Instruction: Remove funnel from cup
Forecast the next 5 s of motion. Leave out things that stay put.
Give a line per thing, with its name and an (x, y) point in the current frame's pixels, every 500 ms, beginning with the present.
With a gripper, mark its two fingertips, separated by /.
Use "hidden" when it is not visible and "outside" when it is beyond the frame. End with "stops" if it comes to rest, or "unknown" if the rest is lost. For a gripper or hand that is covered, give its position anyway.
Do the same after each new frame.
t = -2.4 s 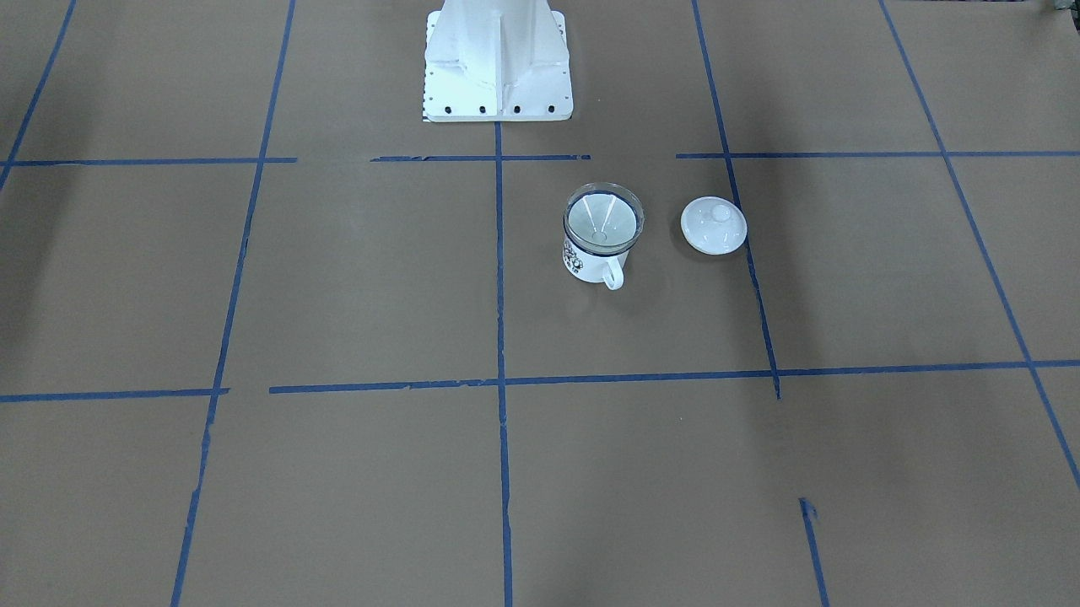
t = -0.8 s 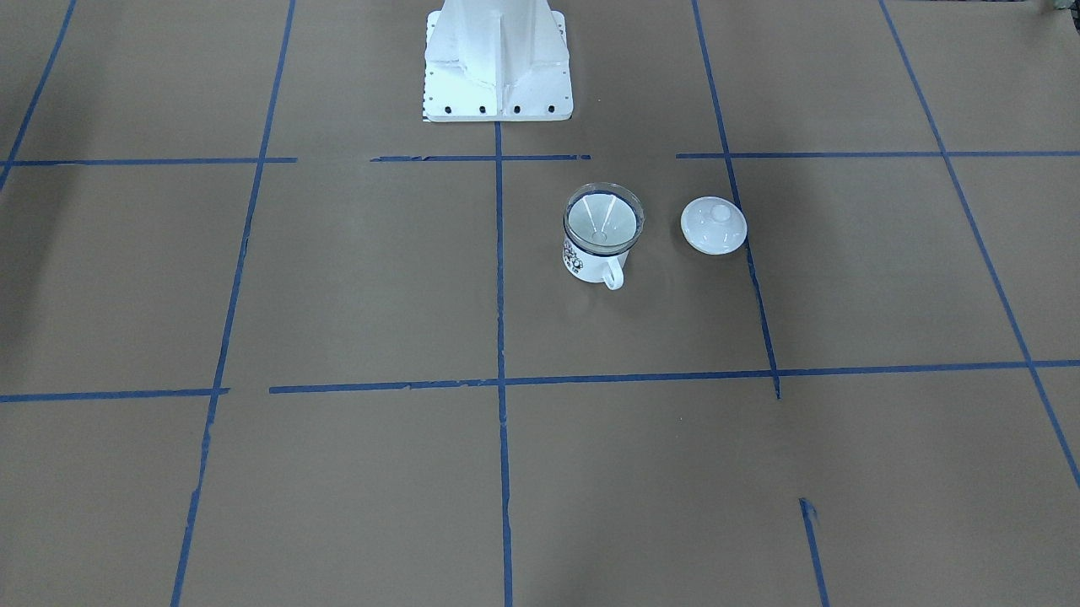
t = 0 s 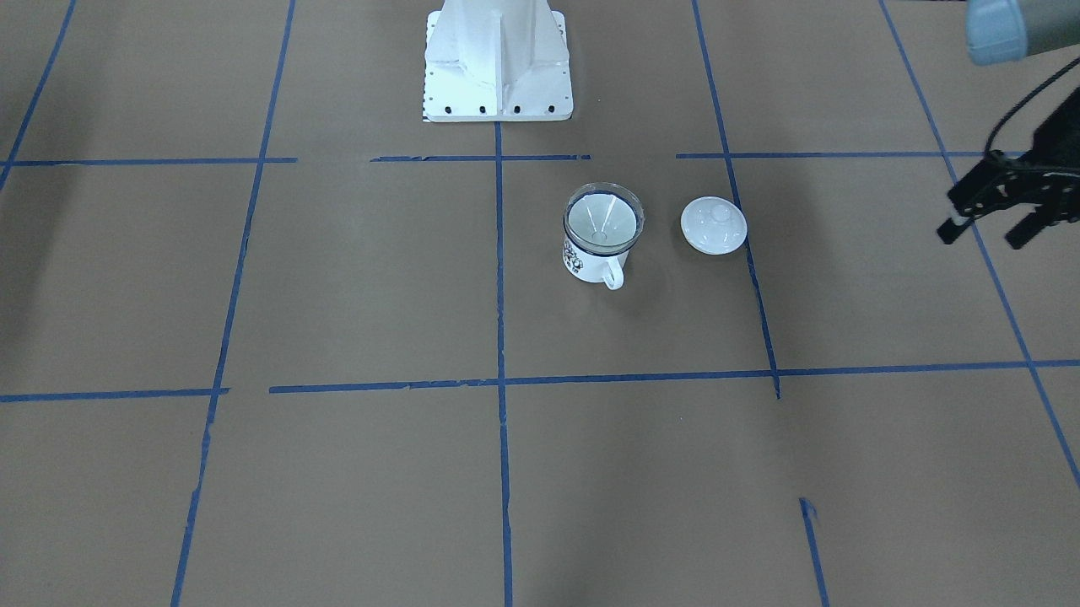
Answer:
clear plastic funnel: (604, 223) (604, 223) (604, 223) (604, 223) (605, 221) (606, 218) (607, 215) (654, 268) (706, 328) (754, 385) (765, 422)
robot's left gripper: (1008, 246)/(944, 241) (749, 242)/(689, 248) (616, 234)/(557, 250) (602, 240)/(547, 256) (592, 231)/(545, 245) (579, 231)/(559, 237) (573, 216)/(571, 217) (607, 177)/(605, 178) (692, 255)/(690, 257) (750, 407)/(750, 409) (791, 495)/(791, 496)

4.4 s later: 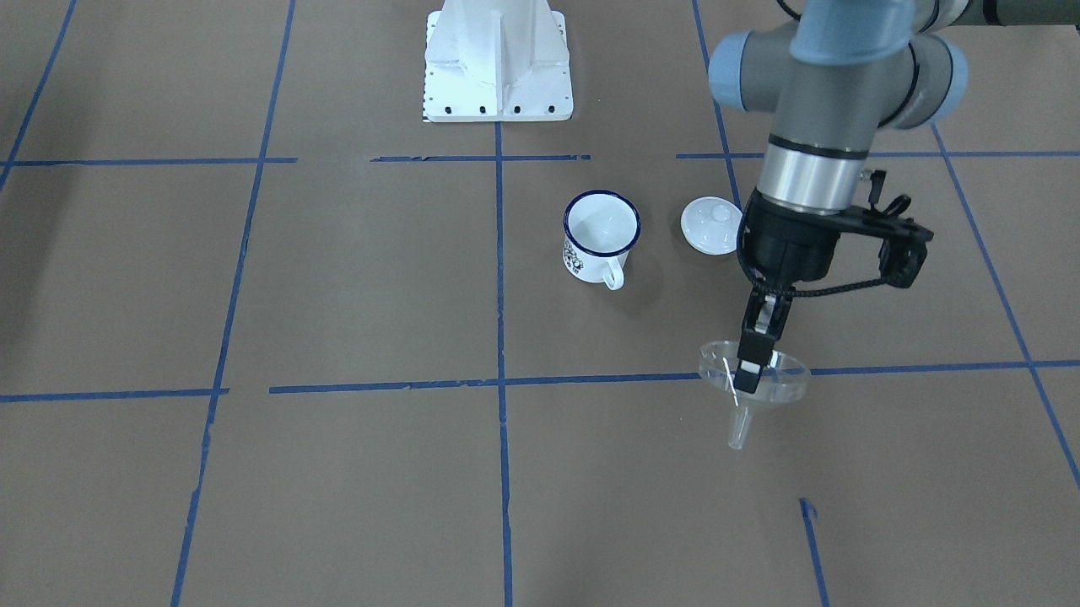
clear plastic funnel: (753, 381) (764, 418) (775, 454) (782, 482) stops
robot's left gripper: (746, 391)/(746, 393) (789, 491)/(789, 493) (785, 496)/(784, 497) (780, 492)/(779, 496) (774, 455)/(754, 484) (769, 363)/(725, 380) (791, 242)/(737, 253) (750, 193)/(698, 202) (741, 200)/(691, 210) (740, 207)/(690, 217) (735, 212)/(692, 220)

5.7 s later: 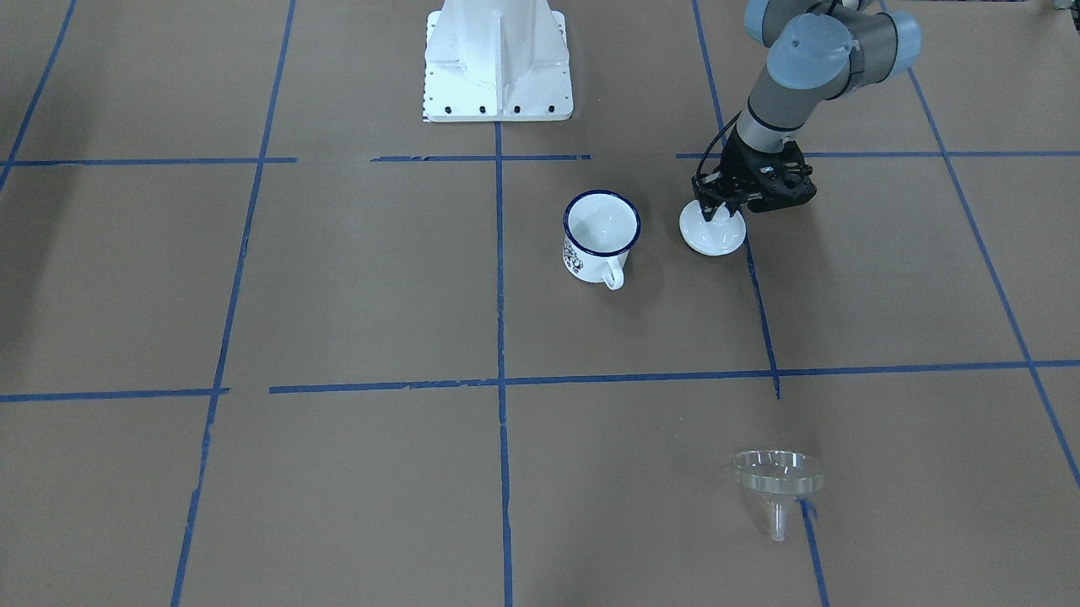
white round lid: (712, 226) (691, 210) (670, 194) (644, 199) (611, 225) stops
robot's left gripper: (725, 216)/(706, 220) (730, 207)/(711, 210) (714, 170)/(692, 175) (644, 186)/(621, 194) (619, 215)/(597, 223) stops

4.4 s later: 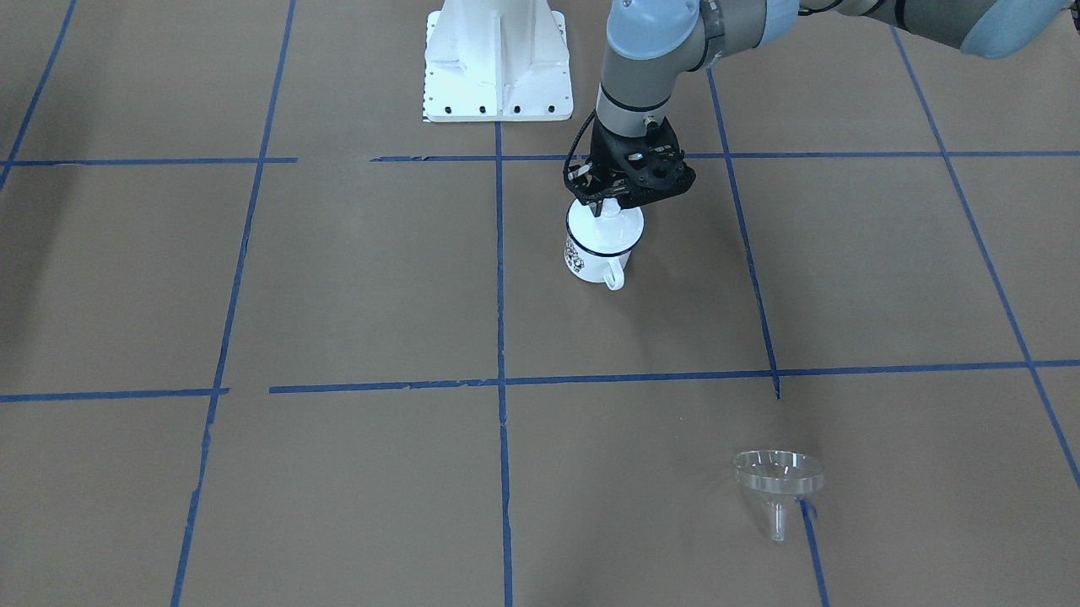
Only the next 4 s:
robot's left gripper: (618, 209)/(596, 216) (619, 209)/(596, 216) (652, 193)/(594, 206) (833, 222)/(764, 229) outside/(1036, 219) outside outside outside outside

